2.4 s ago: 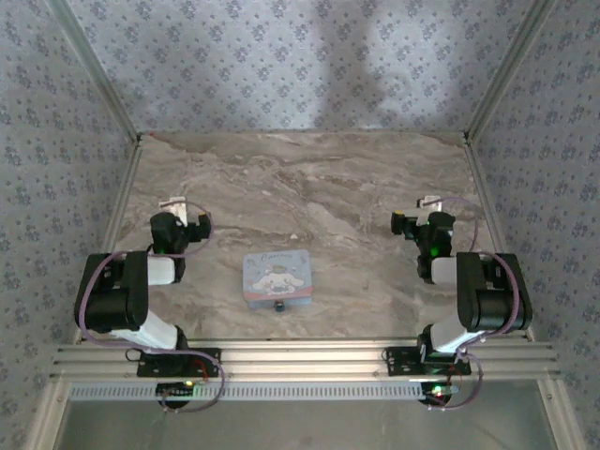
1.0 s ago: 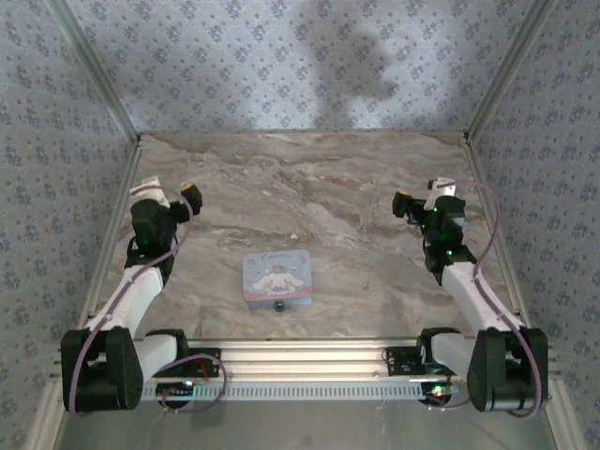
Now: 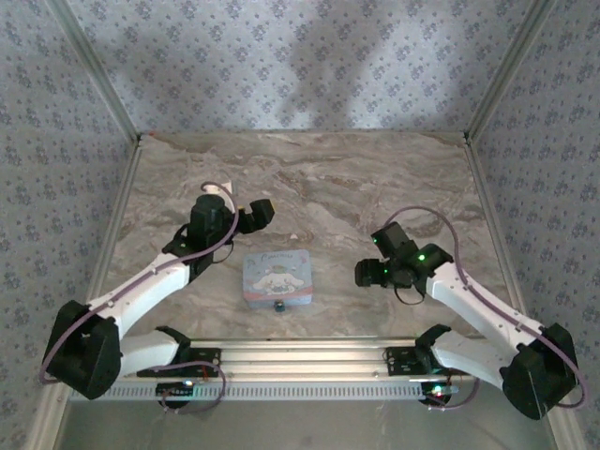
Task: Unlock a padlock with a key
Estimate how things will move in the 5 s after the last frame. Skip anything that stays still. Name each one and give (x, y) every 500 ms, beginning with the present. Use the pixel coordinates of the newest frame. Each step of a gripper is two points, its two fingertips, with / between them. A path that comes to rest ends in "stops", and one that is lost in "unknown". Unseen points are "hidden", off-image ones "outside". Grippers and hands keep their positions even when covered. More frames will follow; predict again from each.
robot's left gripper: (242, 206)/(267, 199) (241, 206)/(267, 198) (238, 205)/(264, 198) (237, 205)/(264, 198) (236, 206)/(264, 199) (250, 189)/(272, 183) (273, 187)/(291, 186) (316, 202)/(329, 204) (330, 205)/(337, 207) (336, 207)/(336, 207) (327, 199)/(327, 199)
robot's right gripper: (361, 272)/(387, 272) (359, 288)/(375, 286) (360, 285)/(369, 284) (362, 284)/(367, 284) (366, 275)/(367, 275) (361, 229)/(361, 229) (346, 220)/(346, 220) (339, 224)/(339, 224) (337, 223)/(338, 222) (338, 221)/(338, 220) (339, 228)/(352, 211)

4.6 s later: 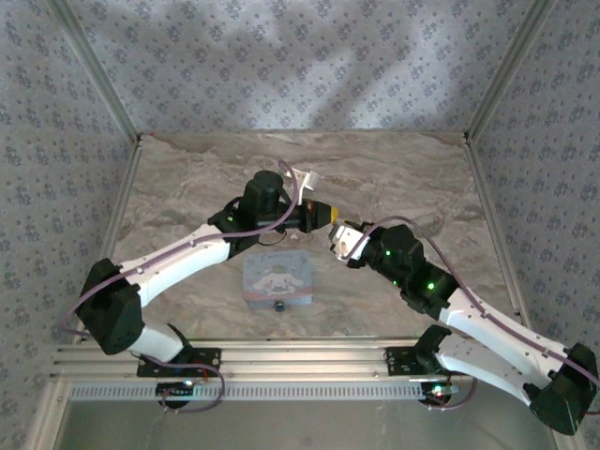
light blue cartoon tin box: (277, 279) (277, 279) (277, 279) (277, 279) (277, 279) (277, 279) (277, 279) (277, 279) (277, 279) (280, 276) (290, 261)
small teal padlock: (279, 306) (279, 306) (279, 306) (279, 306) (279, 306) (279, 306) (279, 306) (279, 306) (279, 306) (281, 302) (284, 286)
small silver key: (335, 222) (332, 220) (329, 218) (328, 217) (327, 217) (327, 217) (331, 217) (341, 217) (351, 216) (356, 216) (359, 217)
robot's left gripper: (335, 208)/(336, 208) (325, 199)/(325, 199) (327, 201)/(327, 201) (327, 201)/(327, 201) (328, 201)/(328, 201) (328, 201)/(328, 201) (328, 201)/(328, 201) (309, 197)/(325, 205) (265, 235)/(291, 238) (259, 257)/(287, 258) (272, 236)/(297, 239)
robot's right gripper: (337, 222)/(339, 220) (343, 222)/(360, 204) (333, 218)/(341, 204) (327, 219)/(333, 207) (325, 217)/(328, 208) (324, 216)/(327, 210) (326, 212)/(326, 212) (331, 215)/(331, 214) (355, 215)/(355, 215) (359, 217)/(360, 217) (360, 219)/(360, 219)

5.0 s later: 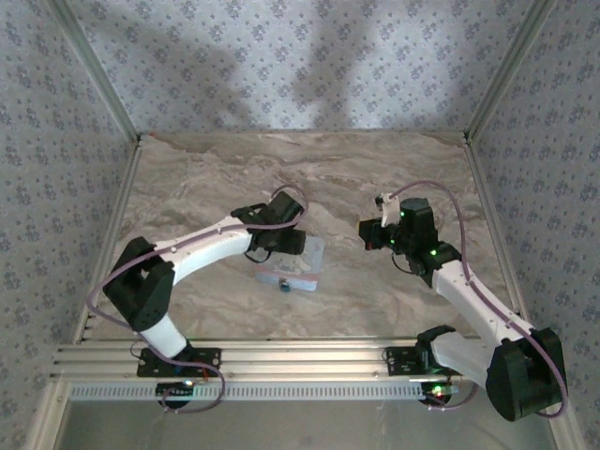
light blue cartoon tin box: (290, 261) (293, 237) (294, 228) (293, 227) (295, 226) (299, 224) (300, 224) stops
small teal padlock: (284, 286) (278, 256) (275, 246) (275, 246) (277, 244) (281, 242) (282, 241) hidden hidden hidden hidden
small silver key: (359, 217) (360, 225) (338, 229) (308, 223) (300, 216) (305, 214) (307, 213) (307, 212) (308, 211) (311, 209) (314, 207)
robot's left gripper: (272, 235)/(297, 239) (288, 203)/(310, 210) (275, 196)/(299, 202) (244, 227)/(269, 232) (250, 233)/(271, 236) (266, 239)/(281, 243) (272, 239)/(286, 243) (281, 238)/(292, 242) (287, 241)/(295, 244) (289, 242)/(295, 243) (292, 240)/(297, 239)
robot's right gripper: (360, 219)/(360, 219) (361, 224)/(362, 224) (346, 230)/(346, 230) (299, 214)/(299, 214) (303, 215)/(304, 215) (309, 212)/(310, 212) (309, 212)/(310, 212) (310, 211)/(311, 211) stops

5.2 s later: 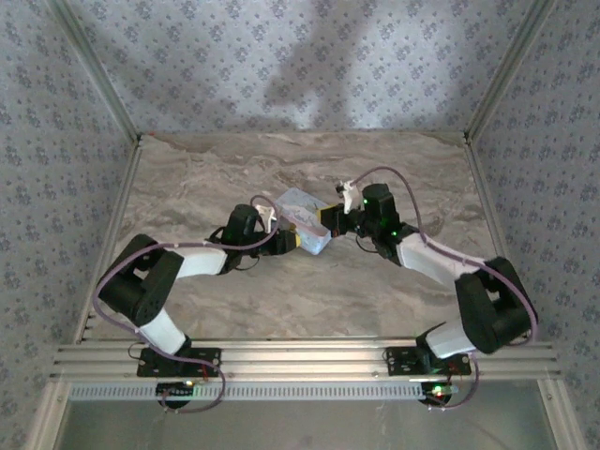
small silver key: (315, 206) (310, 235) (306, 251) (306, 249) (305, 246) (305, 245) (305, 244) (305, 242) stops
robot's right gripper: (318, 208)/(318, 208) (313, 245)/(313, 245) (308, 259)/(309, 258) (308, 256)/(309, 256) (307, 249)/(307, 249) (308, 250)/(308, 250) (308, 249)/(309, 248) (307, 246)/(308, 246) (305, 240)/(306, 240) stops

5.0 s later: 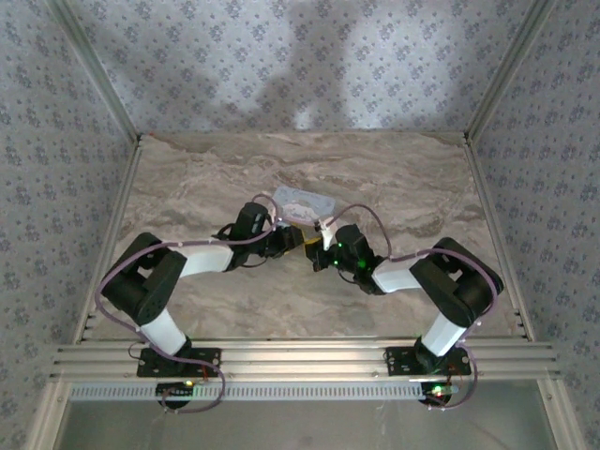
robot's left gripper: (298, 240)/(305, 236) (295, 248)/(306, 240) (279, 247)/(290, 236) (281, 247)/(289, 235) (289, 248)/(294, 239) (293, 244)/(295, 241) stops
robot's right gripper: (304, 240)/(305, 239) (305, 247)/(305, 247) (302, 247)/(303, 247) (299, 247)/(299, 247) (296, 247)/(297, 247) (297, 246)/(297, 246) (300, 243)/(304, 245) (313, 236)/(328, 233) (323, 235)/(345, 218) (314, 257)/(323, 231) (301, 265)/(307, 243)

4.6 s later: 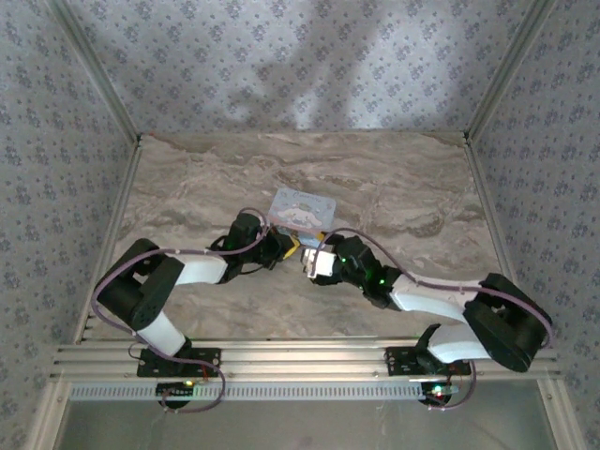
small teal padlock: (295, 242) (296, 242) (296, 242) (296, 241) (296, 240) (295, 239) (297, 239) (300, 241) (305, 242) (308, 242) (311, 243)
small silver key: (301, 247) (301, 247) hidden hidden hidden hidden hidden (305, 247) (309, 248) (313, 248) (314, 250)
robot's left gripper: (296, 242)/(296, 242) (296, 242)/(297, 242) (296, 242)/(297, 242) (296, 242)/(296, 242) (296, 241)/(296, 241) (297, 239)/(297, 239) (297, 238)/(297, 238) (292, 243)/(298, 233) (269, 235)/(278, 222) (261, 234)/(272, 220) (260, 231)/(271, 217)
robot's right gripper: (310, 261)/(319, 235) (300, 263)/(306, 243) (300, 252)/(303, 243) (301, 246)/(303, 243) (302, 244)/(303, 243) (303, 242)/(304, 242) (303, 242)/(304, 242) (305, 245)/(306, 244) (310, 248)/(311, 248) stops

